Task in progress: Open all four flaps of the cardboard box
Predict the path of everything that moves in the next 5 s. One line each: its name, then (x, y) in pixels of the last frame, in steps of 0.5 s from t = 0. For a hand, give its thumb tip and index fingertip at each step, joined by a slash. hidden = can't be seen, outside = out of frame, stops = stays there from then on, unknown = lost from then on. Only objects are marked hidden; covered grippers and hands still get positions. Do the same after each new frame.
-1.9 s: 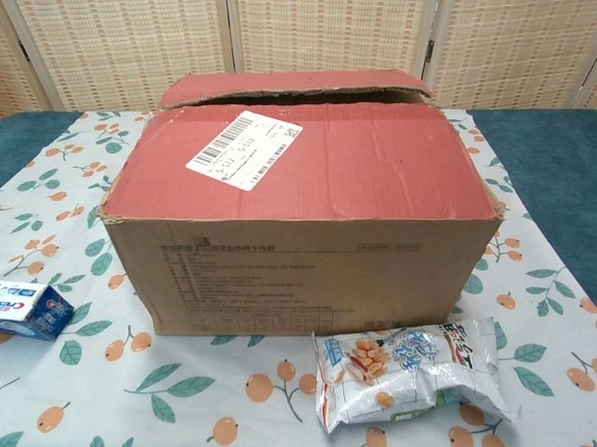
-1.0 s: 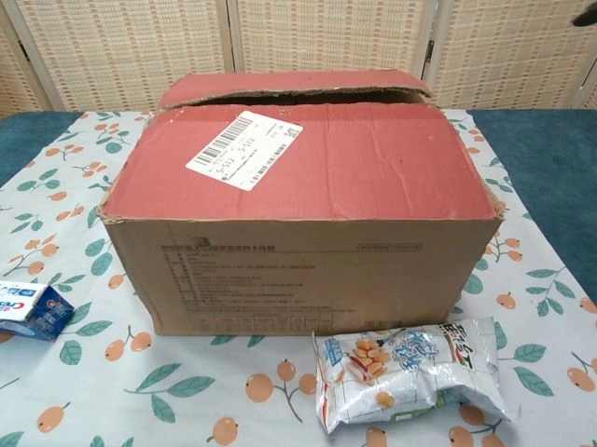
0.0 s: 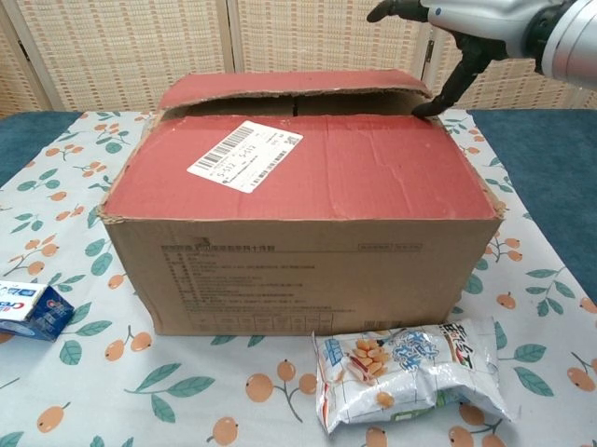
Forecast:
right robot hand: (413, 112)/(368, 18) (390, 83)/(352, 3) (395, 29)/(362, 0) (408, 11)/(375, 0) (437, 16)/(404, 0) (455, 42)/(419, 0) (440, 57)/(402, 20) (433, 62)/(384, 25) (432, 72)/(382, 36) (452, 62)/(387, 30) (518, 0)/(452, 0)

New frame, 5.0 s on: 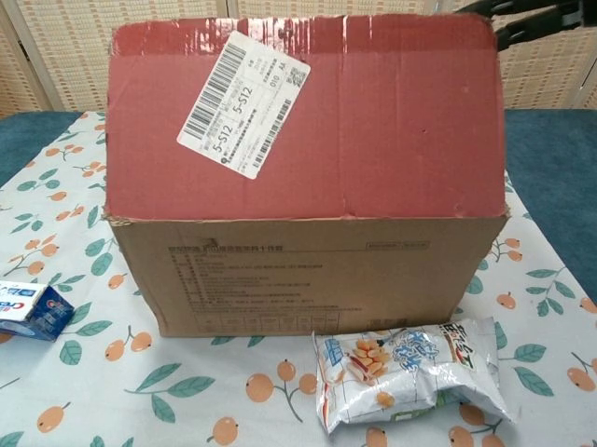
cardboard box with red top: (306, 203) (306, 203) (306, 203) (306, 203) (306, 203) (306, 203) (306, 203) (307, 203) (315, 202) (331, 201) (332, 203)
right robot hand: (518, 0)/(452, 0) outside (573, 56)/(559, 7) (514, 88)/(466, 44) (307, 119)/(325, 96) (270, 145)/(301, 124) (263, 160)/(293, 138) (279, 163)/(303, 140) (310, 109)/(333, 88) (426, 13)/(450, 0) outside

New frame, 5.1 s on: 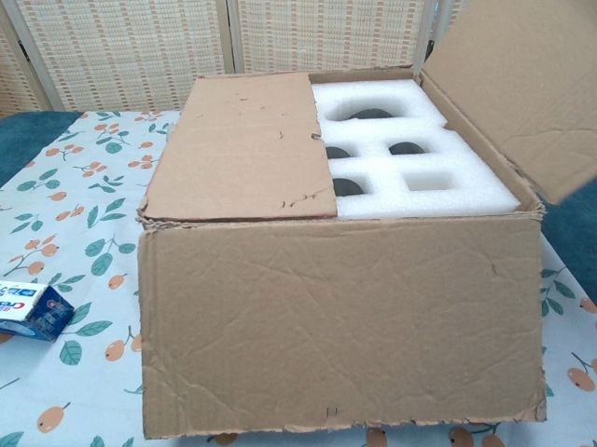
left robot hand: outside outside (0, 0)/(45, 35) (158, 9)/(209, 58) (291, 35)/(323, 88) (331, 70)/(354, 121) (319, 89)/(332, 138) (310, 88)/(321, 130) (294, 57)/(307, 92) (268, 0)/(283, 34) (215, 0)/(235, 8)

